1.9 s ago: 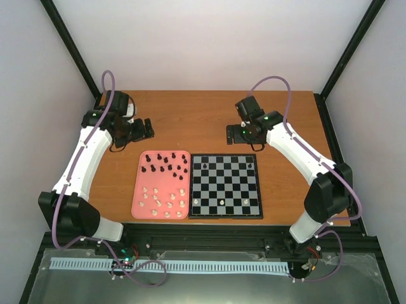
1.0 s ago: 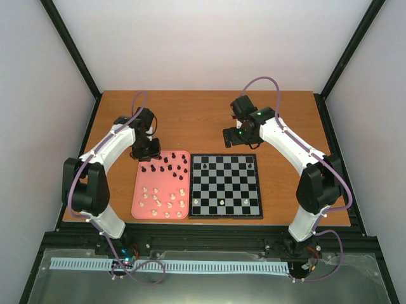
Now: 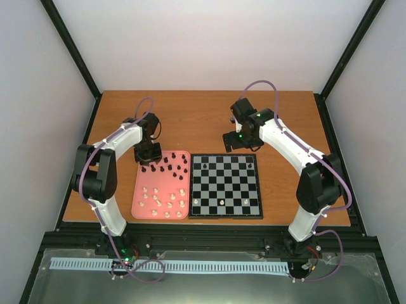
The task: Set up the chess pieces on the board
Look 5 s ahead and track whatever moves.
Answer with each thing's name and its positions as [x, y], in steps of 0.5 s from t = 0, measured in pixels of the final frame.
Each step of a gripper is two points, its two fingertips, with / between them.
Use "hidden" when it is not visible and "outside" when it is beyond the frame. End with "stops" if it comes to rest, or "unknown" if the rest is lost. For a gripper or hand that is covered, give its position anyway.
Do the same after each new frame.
black chess queen: [153, 168] [153, 168] [153, 168] [153, 168] [152, 165] [158, 153] [196, 144] [217, 149] [219, 152] [219, 156] [219, 158]
robot's left gripper: [149, 165]/[157, 163] [148, 167]/[155, 166] [151, 168]/[157, 167] [152, 168]/[154, 167] [151, 167]/[153, 167] [157, 154]/[159, 154] [196, 143]/[199, 143] [218, 149]/[220, 149] [219, 154]/[220, 154] [218, 157]/[220, 157] [219, 159]/[221, 159]
robot's right gripper: [227, 148]/[250, 144] [227, 148]/[250, 144] [227, 148]/[250, 144] [227, 149]/[250, 145] [227, 149]/[250, 145] [230, 147]/[253, 144] [240, 143]/[263, 141] [252, 143]/[275, 143] [252, 145]/[276, 144] stops

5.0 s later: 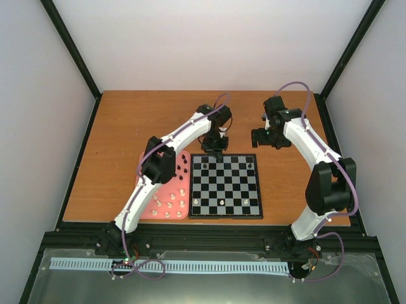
black chess king: hidden hidden hidden [148, 158] [148, 158] [148, 158] [148, 158] [149, 155] [154, 147] [189, 137] [224, 145]
robot's left gripper: [219, 159]/[221, 159] [217, 159]/[223, 159] [215, 158]/[225, 158] [195, 131]/[212, 131] [138, 143]/[151, 140] [140, 154]/[150, 152] [142, 159]/[151, 156] [146, 160]/[150, 159] [147, 158]/[149, 158] [190, 137]/[192, 137] [225, 146]/[227, 146]

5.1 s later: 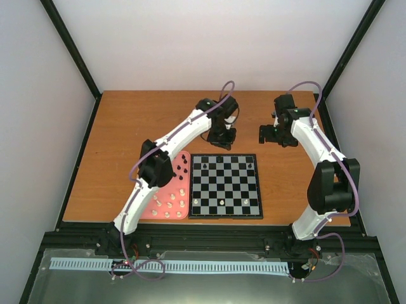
black chess king: [228, 147] [230, 155] [228, 157] stops
robot's left gripper: [227, 148]/[230, 148] [230, 157]/[232, 157] [227, 159]/[229, 160] [227, 159]/[229, 159] [225, 160]/[229, 161] [226, 158]/[231, 160] [224, 156]/[234, 159] [229, 137]/[240, 139] [204, 137]/[204, 137] [211, 153]/[211, 153] [214, 156]/[214, 156]

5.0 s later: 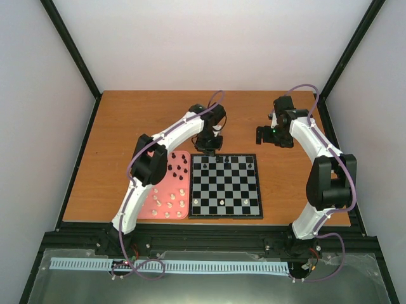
black chess bishop: hidden hidden hidden [159, 156] [159, 156] [159, 156] [159, 156] [159, 156] [159, 155] [178, 152] [207, 153]
robot's left gripper: [214, 156]/[214, 156] [216, 158]/[216, 158] [215, 157]/[215, 157] [190, 137]/[201, 137] [149, 141]/[169, 138] [149, 154]/[161, 152] [154, 157]/[161, 155] [156, 158]/[161, 157] [158, 156]/[160, 156] [182, 147]/[183, 147] [206, 156]/[207, 157]

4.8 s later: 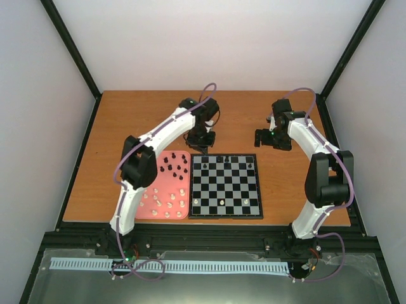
black chess bishop: [206, 152] [209, 155] [210, 156] stops
robot's left gripper: [204, 152]/[205, 152] [209, 155]/[210, 155] [211, 158]/[212, 158] [211, 158]/[213, 158] [211, 158]/[214, 159] [209, 158]/[215, 159] [205, 152]/[213, 153] [161, 134]/[173, 132] [136, 165]/[147, 163] [137, 167]/[146, 164] [141, 170]/[146, 168]

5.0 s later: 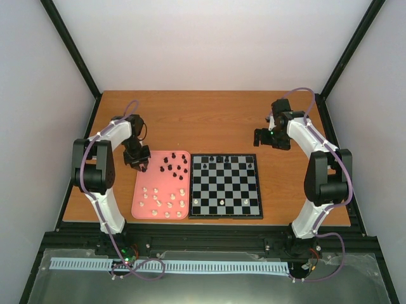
black chess bishop: [143, 169] [143, 169] [155, 161] [191, 141] [216, 139] [226, 147] [235, 155] stops
robot's left gripper: [141, 170]/[146, 168] [143, 170]/[146, 170] [144, 166]/[145, 166] [181, 137]/[183, 136] [223, 144]/[224, 144] [237, 150]/[238, 150] [235, 158]/[236, 158] [233, 160]/[236, 160] [233, 159]/[237, 159] stops

